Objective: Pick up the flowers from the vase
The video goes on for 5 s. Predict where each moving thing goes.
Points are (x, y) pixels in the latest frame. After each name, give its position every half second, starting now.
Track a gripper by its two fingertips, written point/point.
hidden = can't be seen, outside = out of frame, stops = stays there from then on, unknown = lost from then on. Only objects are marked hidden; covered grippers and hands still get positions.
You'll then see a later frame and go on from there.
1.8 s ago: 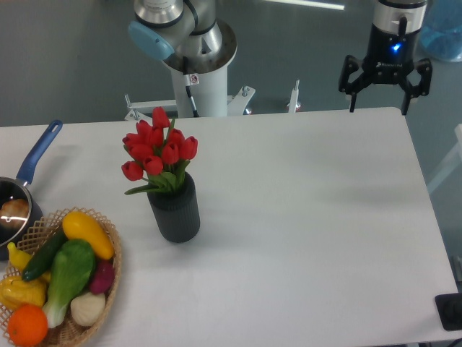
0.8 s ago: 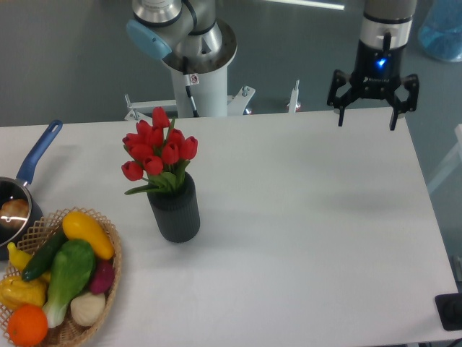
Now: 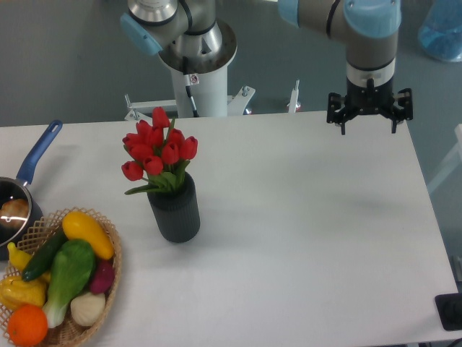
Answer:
gripper: (392, 131)/(346, 133) (379, 108)/(335, 112) (347, 142)/(303, 137) (311, 165)/(276, 141) (259, 197)/(230, 166) (222, 201)/(198, 167) (215, 185)/(195, 150) (193, 184)/(177, 148) (178, 184)/(164, 147) (170, 187)/(156, 149) (170, 190)/(155, 153)

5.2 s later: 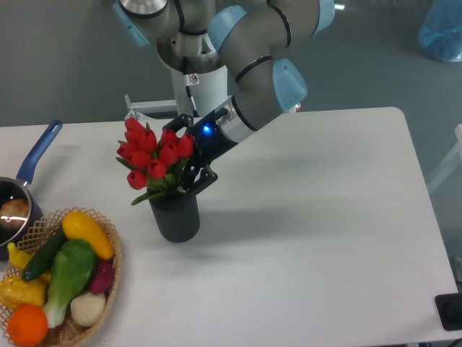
red tulip bouquet: (156, 163) (152, 163) (148, 164) (144, 166) (141, 162) (140, 154) (138, 136) (132, 115) (128, 98) (136, 86) (183, 85)
dark grey ribbed vase: (174, 207) (173, 205) (170, 203) (167, 201) (165, 199) stops
gripper: (170, 192)/(156, 155) (166, 188)/(157, 163) (164, 184)/(157, 168) (160, 183)/(154, 169) (157, 177)/(153, 167) (156, 170)/(151, 161) (151, 157)/(146, 147) (143, 135)/(136, 126) (139, 122)/(132, 112) (146, 109)/(137, 99) (192, 104)/(182, 95)

